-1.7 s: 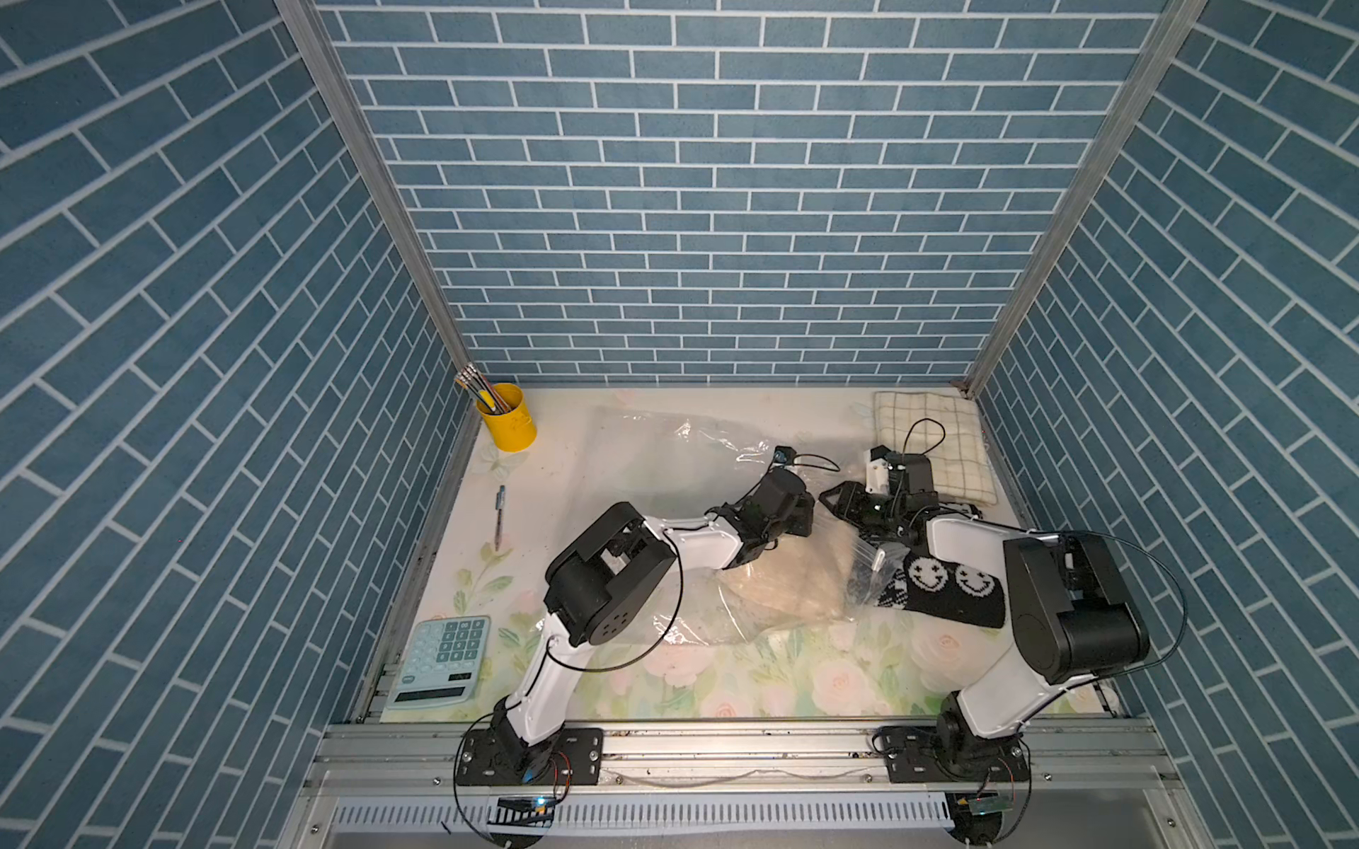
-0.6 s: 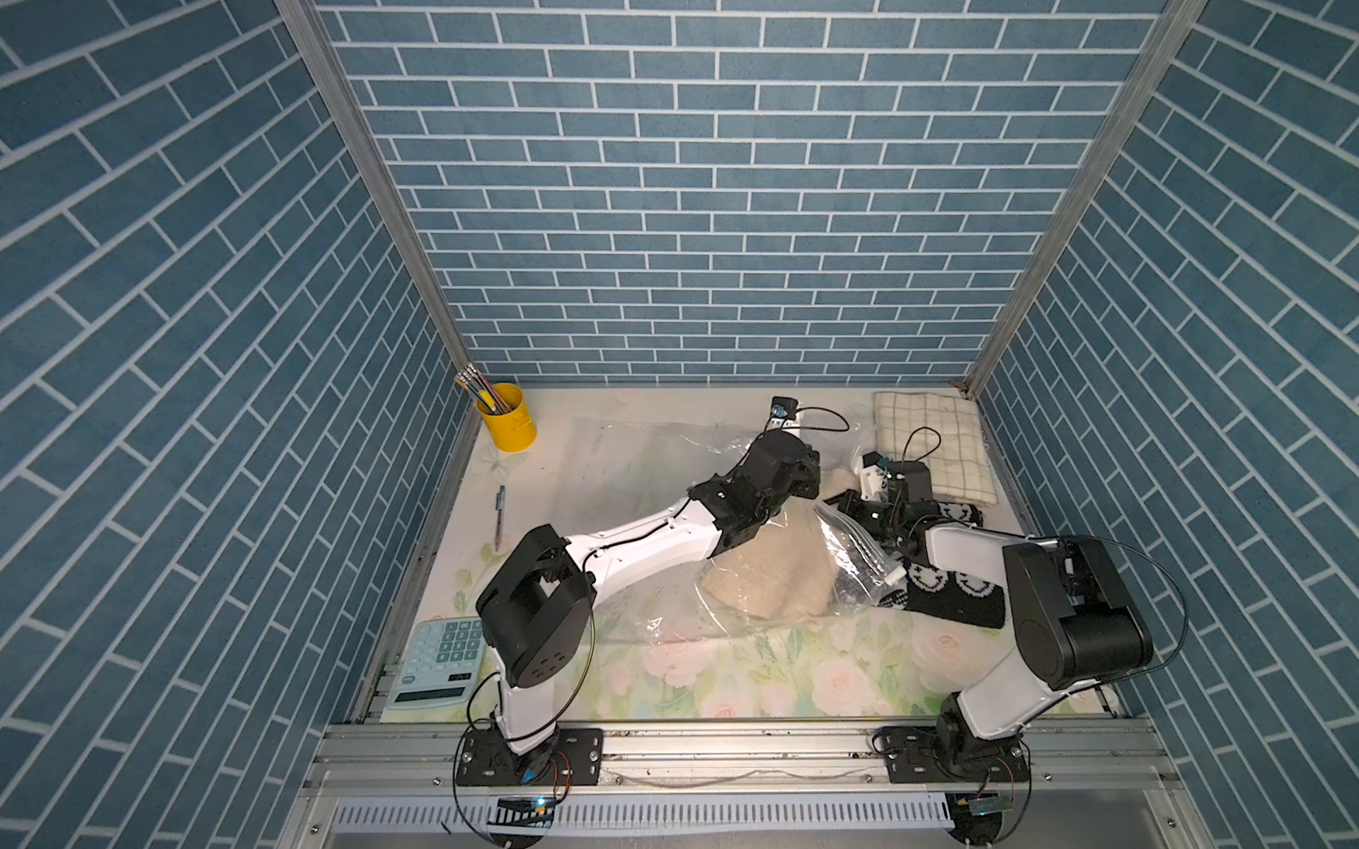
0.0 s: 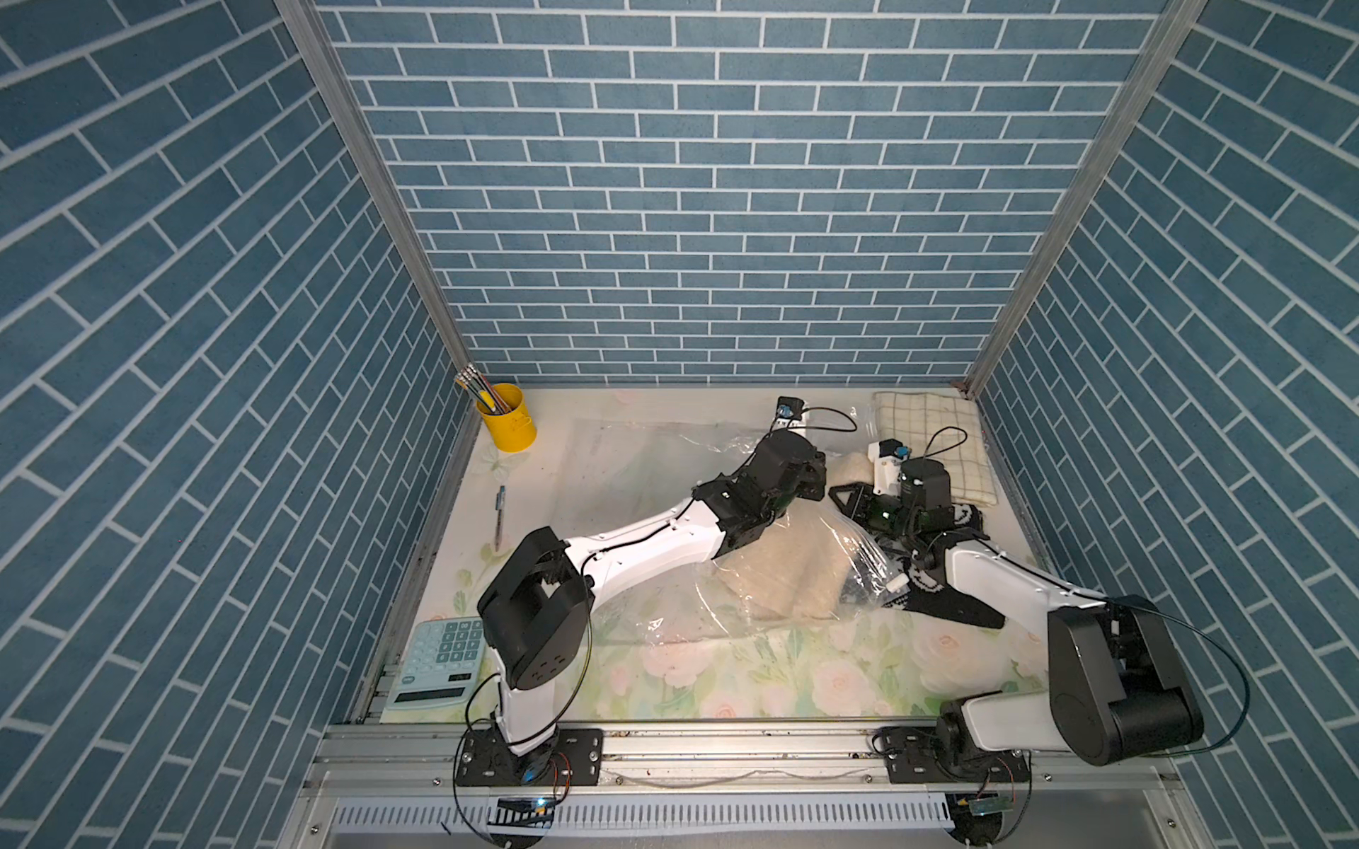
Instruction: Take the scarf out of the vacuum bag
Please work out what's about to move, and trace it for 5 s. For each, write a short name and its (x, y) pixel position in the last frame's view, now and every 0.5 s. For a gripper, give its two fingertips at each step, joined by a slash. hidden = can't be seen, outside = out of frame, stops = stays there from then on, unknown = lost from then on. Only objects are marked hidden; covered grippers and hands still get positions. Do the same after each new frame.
beige scarf: (801, 543) (809, 541) (816, 538) (822, 536) (832, 530) (844, 523) (850, 518) (856, 514) (860, 512) (886, 499) (907, 495)
robot's right gripper: (832, 491)/(835, 492) (844, 494)/(848, 495) (856, 487)/(860, 488) (857, 488)/(861, 489) (872, 485)/(876, 486) (893, 484)/(898, 485) (900, 480)/(905, 481) (907, 476)/(912, 477) (911, 475)/(916, 476) (931, 466)/(936, 468) (960, 463)/(965, 465)

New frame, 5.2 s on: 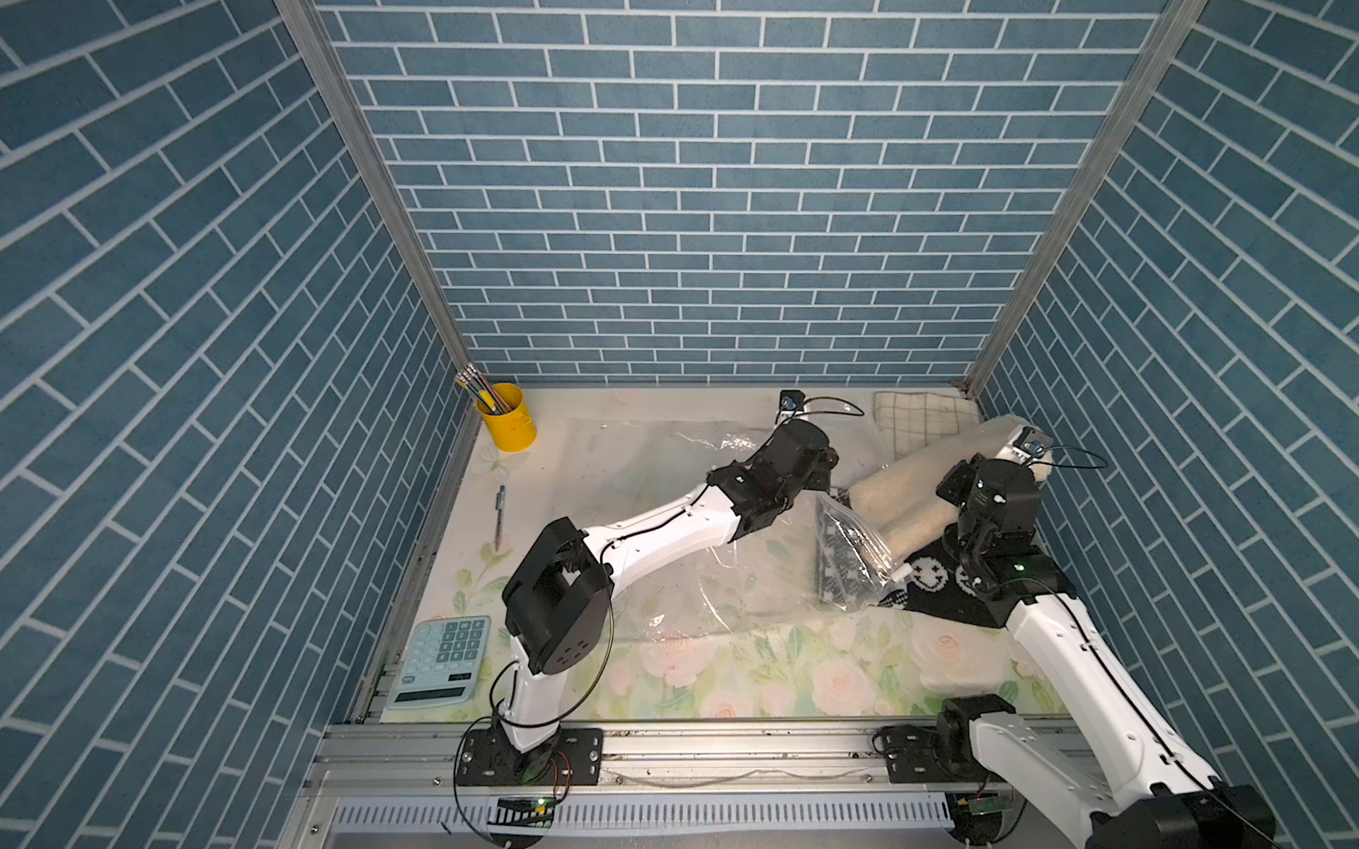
beige scarf: (932, 486) (965, 482) (990, 465) (1005, 452) (996, 465) (936, 467) (837, 503) (764, 516) stops
clear plastic vacuum bag: (720, 524) (720, 516) (717, 511) (719, 505) (732, 479) (747, 431) (735, 382) (730, 388) stops
robot's left gripper: (813, 447)/(814, 447) (817, 424)/(818, 424) (811, 429)/(812, 429) (809, 434)/(810, 434) (834, 382)/(835, 382) (801, 315)/(802, 315) (753, 244)/(754, 243) (746, 248)/(748, 247) (737, 255)/(738, 255) stops
robot's right gripper: (979, 457)/(984, 460) (1028, 462)/(1033, 465) (1016, 436)/(1022, 439) (1037, 409)/(1044, 412) (1051, 424)/(1058, 427) (966, 413)/(972, 415) (850, 429)/(854, 429) (779, 461)/(780, 461) (764, 482)/(767, 483) (764, 476)/(803, 484) (774, 451)/(797, 451)

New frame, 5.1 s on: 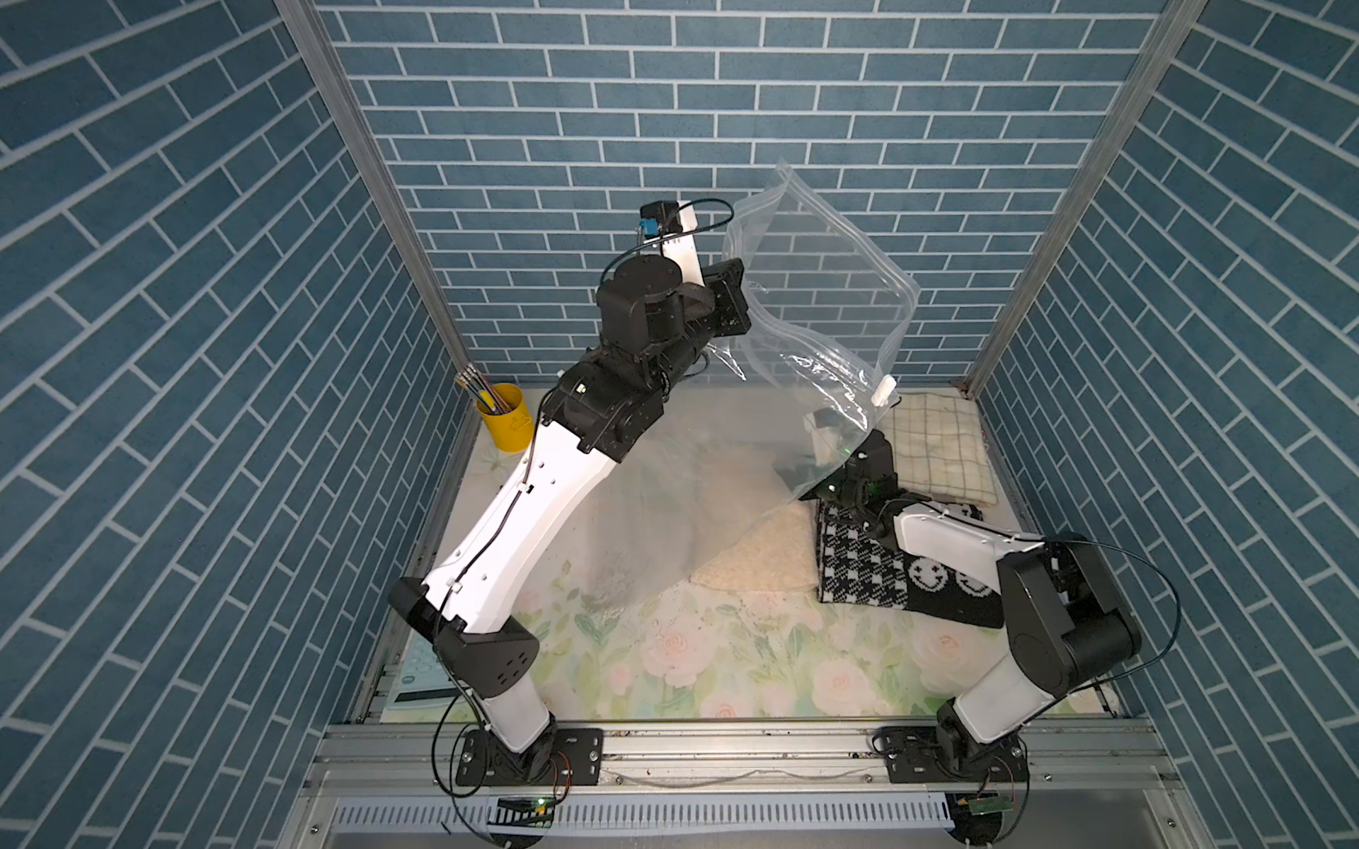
clear plastic vacuum bag: (724, 395) (723, 396) (723, 398) (722, 399) (723, 400) (722, 400) (719, 410) (727, 431) (745, 456) (774, 467) (796, 471)
robot's left gripper: (739, 264)/(740, 264) (739, 265)/(741, 265) (738, 272)/(739, 272) (738, 272)/(739, 272) (739, 274)/(740, 274) (736, 271)/(738, 271) (740, 287)/(741, 287) (764, 309)/(765, 309) (818, 350)/(819, 350) (867, 370)/(868, 371) (879, 381)/(882, 382)
robot's right gripper: (773, 464)/(779, 464) (781, 518)/(781, 518) (788, 446)/(788, 446) (782, 471)/(782, 471) (781, 487)/(781, 487) (781, 510)/(782, 510) (860, 445)/(861, 445) (907, 474)/(908, 474) (904, 473)/(908, 473) (967, 476)/(984, 482) (972, 476)/(998, 485)

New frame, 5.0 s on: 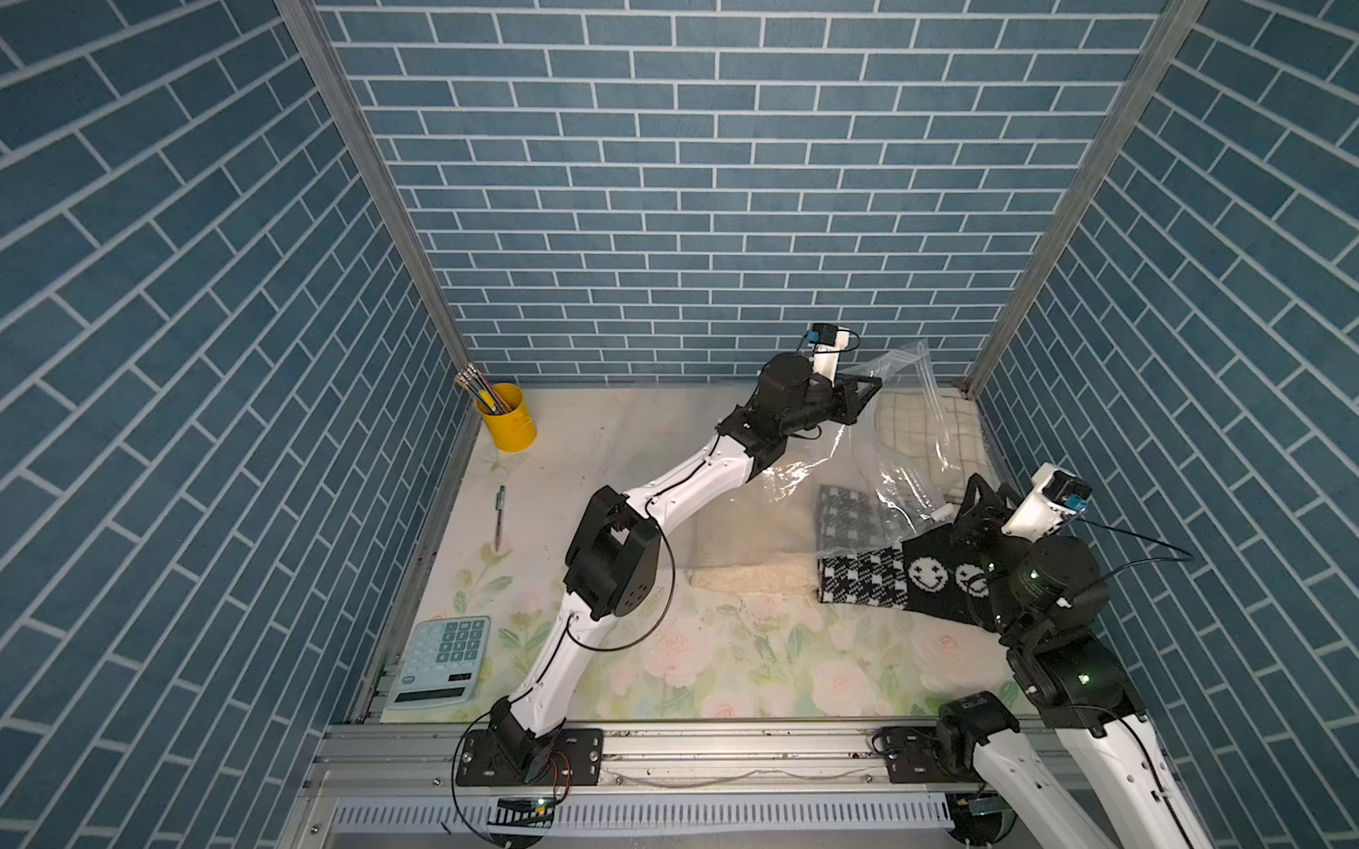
clear plastic vacuum bag: (796, 471) (786, 479) (775, 487) stops
robot's left gripper: (879, 381)/(882, 382) (880, 399)/(904, 405) (862, 378)/(894, 389) (703, 333)/(760, 341) (586, 395)/(645, 386) (546, 435)/(601, 417) (553, 452)/(605, 432) (551, 450)/(606, 438) (509, 508)/(568, 493) (519, 509)/(575, 501) (522, 502)/(575, 496)
robot's right gripper: (972, 476)/(998, 485) (877, 466)/(898, 467) (822, 455)/(836, 452) (823, 481)/(837, 484) (828, 459)/(855, 464) (844, 446)/(896, 451) (871, 453)/(929, 462) (880, 453)/(939, 463) (898, 508)/(958, 511) (899, 500)/(956, 505) (891, 500)/(946, 497)

